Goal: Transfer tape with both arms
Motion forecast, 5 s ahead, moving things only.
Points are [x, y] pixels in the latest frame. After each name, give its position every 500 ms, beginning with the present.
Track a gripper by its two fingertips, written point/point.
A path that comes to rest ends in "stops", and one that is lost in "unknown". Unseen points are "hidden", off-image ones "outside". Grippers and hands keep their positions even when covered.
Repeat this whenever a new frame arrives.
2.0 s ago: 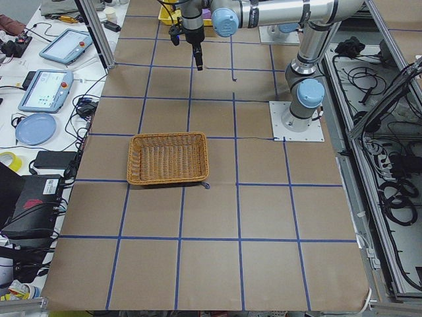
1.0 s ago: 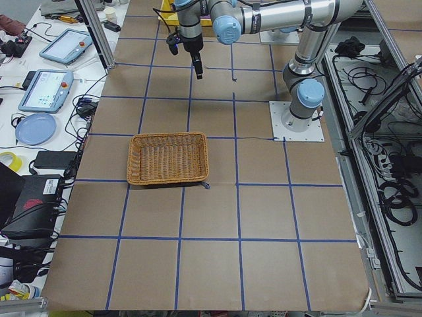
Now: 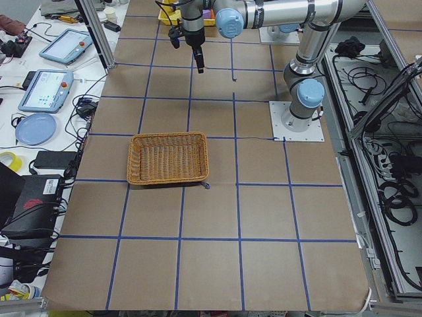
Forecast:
robot's left gripper: [201, 73]/[198, 60] [201, 61]/[198, 47] [203, 57]/[202, 45] [205, 57]/[204, 44] [207, 59]/[206, 46] [207, 59]/[207, 47] [208, 60]/[207, 48] [208, 59]/[207, 47] [209, 59]/[208, 47] [210, 62]/[209, 50] [211, 62]/[211, 50]
robot's right gripper: outside outside outside outside outside outside outside outside [195, 5]/outside [194, 7]/[191, 3] [192, 4]/[191, 3]

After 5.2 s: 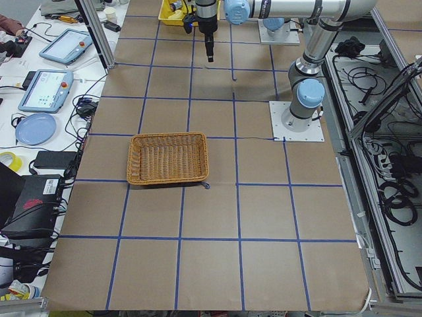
yellow tape roll: hidden hidden [177, 34] [179, 42] [183, 54] [185, 63] stops
robot's left gripper: [211, 62]/[211, 50] [212, 65]/[212, 53] [207, 73]/[207, 60] [206, 77]/[206, 64] [205, 78]/[205, 65] [201, 75]/[200, 62] [189, 64]/[189, 51] [187, 59]/[186, 46] [185, 65]/[185, 53] [187, 72]/[187, 60] [189, 70]/[189, 64]
robot's right gripper: [191, 1]/outside outside [179, 17]/[179, 16] [182, 48]/[182, 47] [186, 56]/[186, 54] [181, 49]/[180, 41] [185, 13]/[185, 4] outside stops

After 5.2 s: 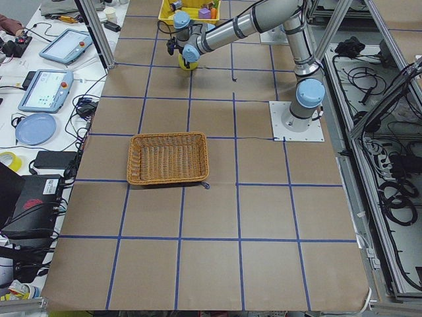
yellow tape roll: [188, 61] [181, 72] [175, 82] [170, 99] [174, 139] [176, 160] [176, 164] stops
robot's left gripper: [189, 69]/[189, 65] [184, 65]/[184, 62] [170, 73]/[171, 70] [166, 122]/[167, 118] [172, 165]/[173, 161] [174, 171]/[174, 166] [175, 161]/[175, 143] [182, 112]/[182, 95] [185, 67]/[186, 53] [191, 57]/[192, 44] [193, 53]/[195, 41]

